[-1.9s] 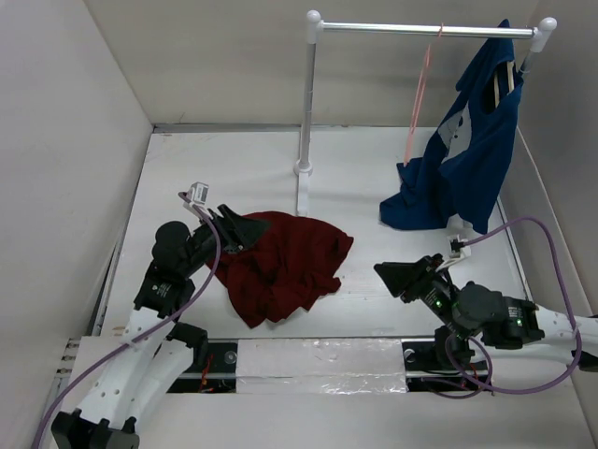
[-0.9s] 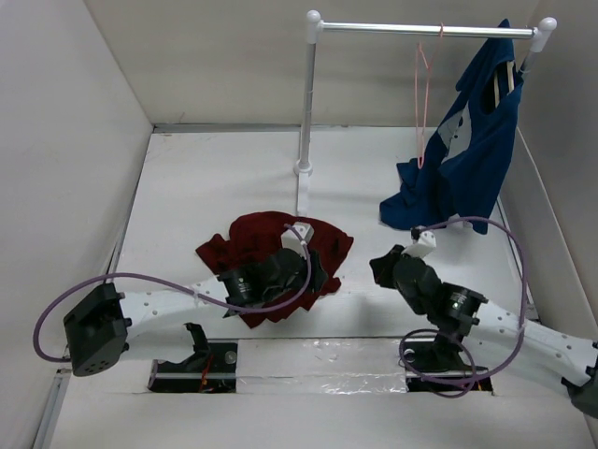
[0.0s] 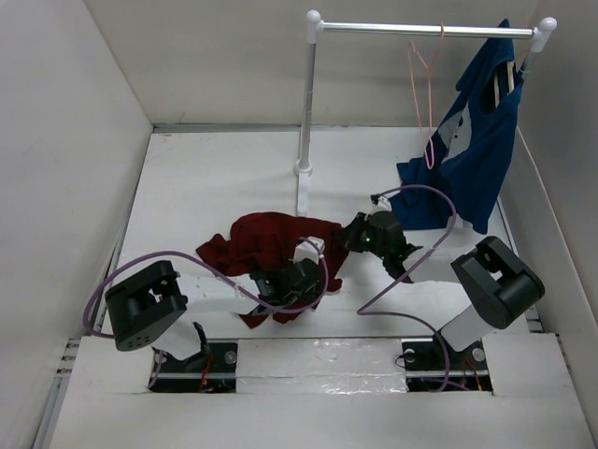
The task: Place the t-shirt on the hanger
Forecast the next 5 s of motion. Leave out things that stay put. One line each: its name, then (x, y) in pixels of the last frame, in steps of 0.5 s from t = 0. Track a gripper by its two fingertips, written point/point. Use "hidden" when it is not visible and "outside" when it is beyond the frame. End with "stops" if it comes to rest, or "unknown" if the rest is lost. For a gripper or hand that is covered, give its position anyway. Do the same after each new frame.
dark red t-shirt: (276, 264) (274, 262) (278, 262) (282, 270) (283, 272) stops
robot's left gripper: (313, 284)/(313, 284) (285, 259)/(285, 259) (313, 295)/(313, 295) (323, 290)/(335, 298) (333, 264)/(335, 266) (336, 260)/(341, 264) (339, 256)/(339, 256) (341, 240)/(341, 240) (337, 220)/(337, 220) (334, 213)/(334, 213) (337, 219)/(337, 219)
robot's right gripper: (335, 232)/(335, 232) (276, 153)/(276, 153) (327, 223)/(347, 224) (352, 257)/(354, 257) (383, 253)/(383, 253) (389, 258)/(391, 258) (386, 259)/(390, 259) (370, 259)/(370, 259) (397, 164)/(397, 164) (344, 242)/(352, 238) (333, 231)/(341, 228)

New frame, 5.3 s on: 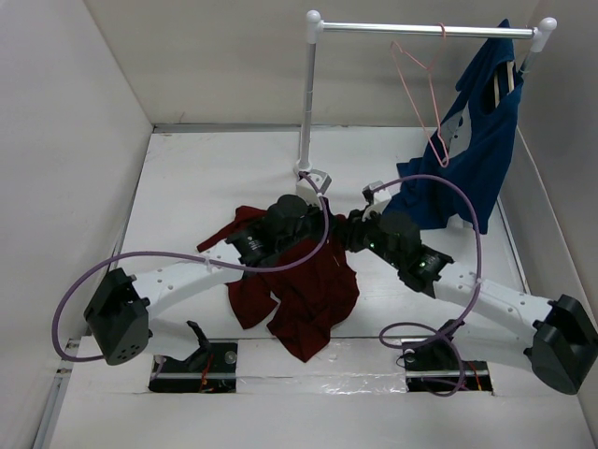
dark red t-shirt: (287, 274) (288, 273) (288, 273) (288, 273) (288, 273) (289, 272) (287, 272) (285, 272) (280, 272) (275, 274) (274, 274)
robot's left gripper: (336, 219)/(336, 219) (331, 220)/(338, 223) (331, 226)/(340, 230) (331, 225)/(331, 225) (333, 226)/(341, 230) (334, 222)/(338, 225) (331, 222)/(331, 222) (319, 226)/(319, 226) (245, 181)/(245, 181) (313, 236)/(313, 236) (322, 225)/(322, 225)
robot's right gripper: (332, 226)/(338, 224) (344, 218)/(344, 218) (346, 222)/(346, 222) (347, 224)/(347, 224) (344, 225)/(344, 225) (343, 222)/(343, 222) (347, 222)/(347, 222) (354, 226)/(354, 226) (279, 176)/(279, 176) (344, 228)/(344, 228) (349, 220)/(359, 220)

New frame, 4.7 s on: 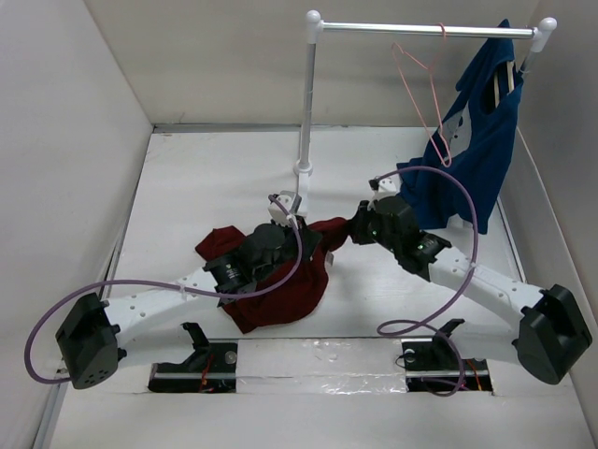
dark red t-shirt: (274, 274) (274, 274) (274, 274) (274, 274) (274, 274) (274, 274) (274, 274) (274, 269) (274, 265) (273, 262) (272, 260)
pink wire hanger: (424, 96) (424, 96) (424, 96) (424, 96) (421, 96) (422, 90) (434, 100) (410, 179) (387, 258) (373, 256) (330, 246)
robot's left gripper: (319, 233)/(319, 233) (324, 225)/(324, 225) (328, 222)/(328, 222) (327, 230)/(327, 230) (325, 228)/(325, 228) (325, 228)/(325, 228) (321, 225)/(321, 225) (305, 212)/(305, 212) (306, 204)/(306, 204) stops
robot's right gripper: (347, 223)/(347, 223) (344, 228)/(362, 227) (410, 146)/(412, 146) (429, 94)/(454, 98) (422, 87)/(438, 89) (420, 86)/(420, 86) (438, 95)/(438, 95) (393, 219)/(393, 219) (395, 256)/(395, 256) (379, 254)/(379, 254) (332, 242)/(332, 242)

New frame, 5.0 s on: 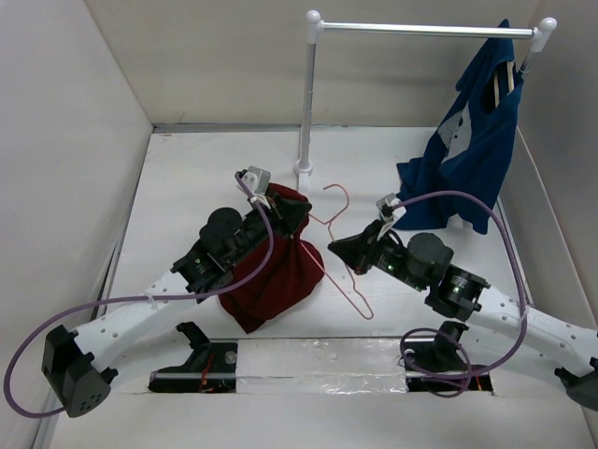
dark red t-shirt: (272, 260) (271, 258) (275, 248) (275, 233) (278, 229) (278, 231) stops
pink wire hanger: (327, 245) (334, 251) (317, 216) (305, 195) (307, 187) (307, 194) (307, 196) (300, 197) (297, 199) (293, 200) (289, 200)
robot's left gripper: (309, 203)/(309, 203) (290, 199)/(290, 199) (312, 202)/(312, 202) (310, 211)/(311, 213) (277, 193)/(287, 198) (292, 170)/(305, 170) (294, 172)/(304, 173) (302, 175)/(320, 177) (308, 183)/(308, 183) (298, 187)/(298, 187) (298, 188)/(298, 188)
robot's right gripper: (329, 242)/(329, 242) (338, 250)/(338, 250) (316, 231)/(316, 231) (309, 202)/(309, 202) (315, 204)/(315, 204) (312, 213)/(312, 213) (314, 213)/(314, 213) (306, 215)/(306, 215) (292, 221)/(292, 221) (314, 233)/(323, 223) (318, 251)/(335, 237)

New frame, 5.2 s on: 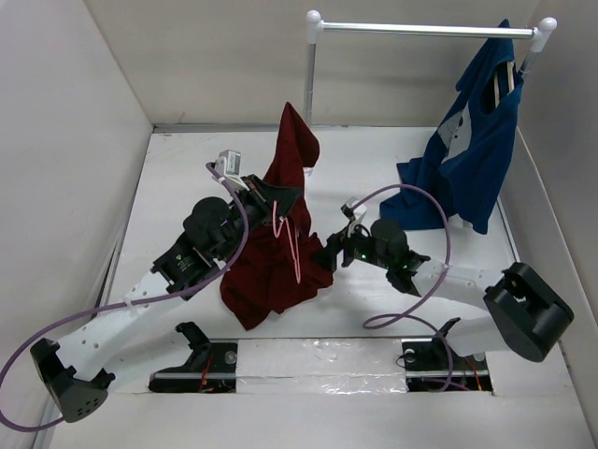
dark red t-shirt: (277, 234) (274, 226) (274, 219) (277, 231) (281, 254) (281, 261) stops
pink wire hanger: (289, 200) (287, 187) (292, 175) (295, 192) (296, 223) (295, 241) (295, 243) (294, 242) (299, 245) (306, 248) (313, 251)
robot's left gripper: (297, 187)/(297, 187) (291, 174)/(291, 174) (301, 156)/(301, 156) (307, 154)/(307, 154) (303, 208)/(303, 208) (304, 226)/(304, 226) (305, 226)/(305, 226) (305, 225)/(305, 225) (304, 225)/(304, 225) (292, 208)/(307, 203) (277, 178)/(295, 170)
robot's right gripper: (310, 254)/(325, 240) (303, 272)/(303, 272) (299, 288)/(299, 288) (300, 295)/(300, 295) (285, 281)/(285, 281) (286, 298)/(305, 284) (296, 263)/(298, 262) (290, 264)/(295, 262) (289, 267)/(289, 267) (300, 272)/(300, 272) (307, 282)/(307, 282)

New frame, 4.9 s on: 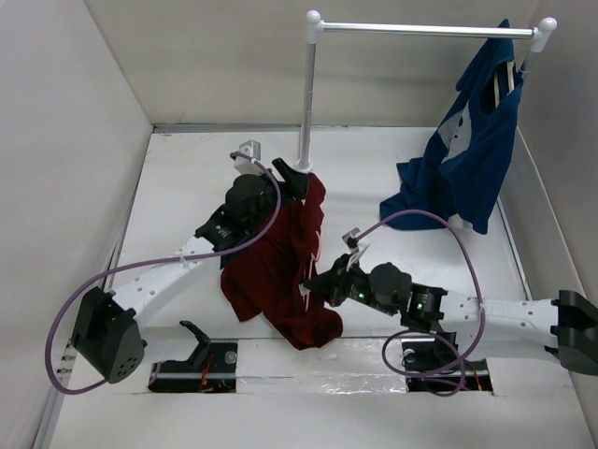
dark red t-shirt: (282, 265) (283, 265) (284, 265) (284, 266) (285, 271) (288, 273) (331, 277) (335, 273) (339, 263) (354, 243) (399, 199)
pink wire hanger: (311, 251) (318, 252) (322, 248) (320, 251) (318, 259) (316, 260) (340, 227) (343, 222) (360, 197) (388, 165) (443, 119)
robot's left gripper: (286, 182)/(304, 175) (290, 173)/(306, 165) (306, 173)/(314, 168) (314, 172)/(314, 172) (277, 174)/(277, 174) (258, 181)/(258, 181) (244, 148)/(244, 148) (239, 163)/(248, 156) (232, 160)/(242, 155) (219, 187)/(225, 188) (206, 214)/(215, 217)
robot's right gripper: (305, 279)/(305, 279) (312, 287)/(312, 287) (318, 284)/(318, 284) (318, 288)/(318, 288) (327, 294)/(327, 294) (333, 292)/(333, 292) (367, 242)/(367, 242) (367, 231)/(367, 231) (386, 201)/(386, 201) (403, 161)/(403, 161) (455, 110)/(455, 110)

